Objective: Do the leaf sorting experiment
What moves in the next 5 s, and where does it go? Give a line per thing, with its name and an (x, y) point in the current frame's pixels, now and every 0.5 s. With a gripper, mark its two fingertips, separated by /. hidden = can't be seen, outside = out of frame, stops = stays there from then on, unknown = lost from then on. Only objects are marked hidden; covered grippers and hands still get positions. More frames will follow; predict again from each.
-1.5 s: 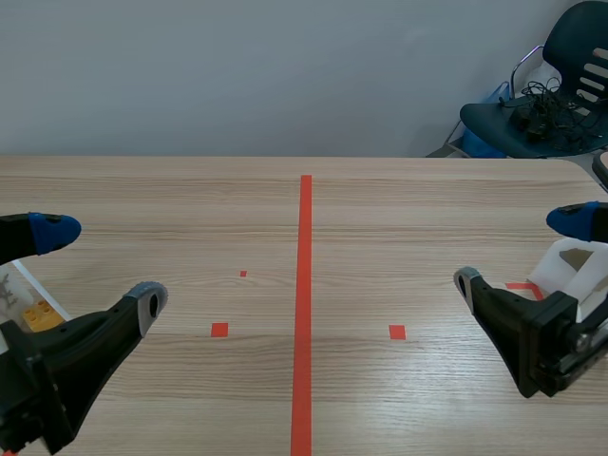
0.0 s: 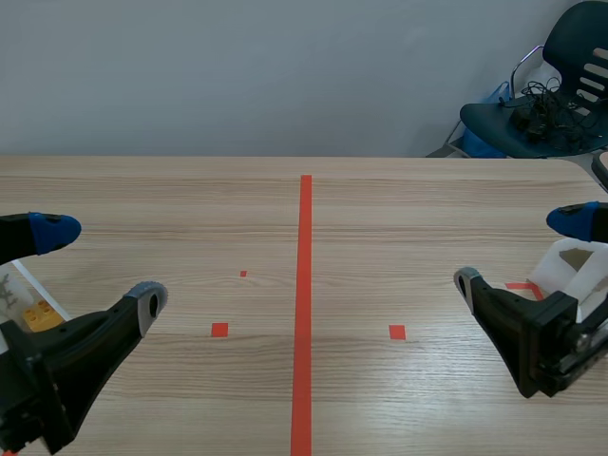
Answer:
white tile with broad lobed leaf: hidden hidden hidden (299, 354) (299, 354) (299, 355) (328, 354) (404, 347) (480, 340) (529, 336) (530, 333)
white tile with spiky maple leaf: hidden hidden hidden (554, 331) (554, 331) (554, 331) (554, 331) (555, 331) (555, 331) (560, 331) (569, 333)
robot's right gripper: (473, 266)/(561, 217) (473, 266)/(561, 217) (473, 266)/(561, 217) (426, 261)/(505, 207) (318, 331)/(383, 287) (252, 369)/(304, 322) (282, 351)/(287, 346) (356, 273)/(361, 271) (518, 297)/(525, 297) (538, 328)/(545, 328) (519, 295)/(551, 295)

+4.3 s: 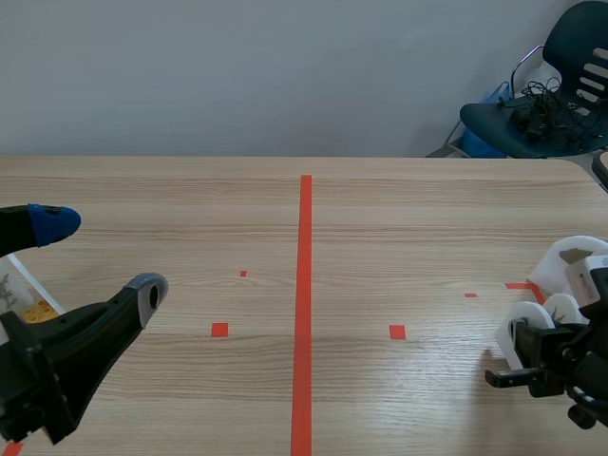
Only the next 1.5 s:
white tile with spiky maple leaf: (556, 331) (567, 332) (572, 334) (572, 334)
robot's right gripper: (525, 324)/(531, 324) (529, 318)/(551, 318) (495, 215)/(546, 209) (470, 217)/(562, 188)

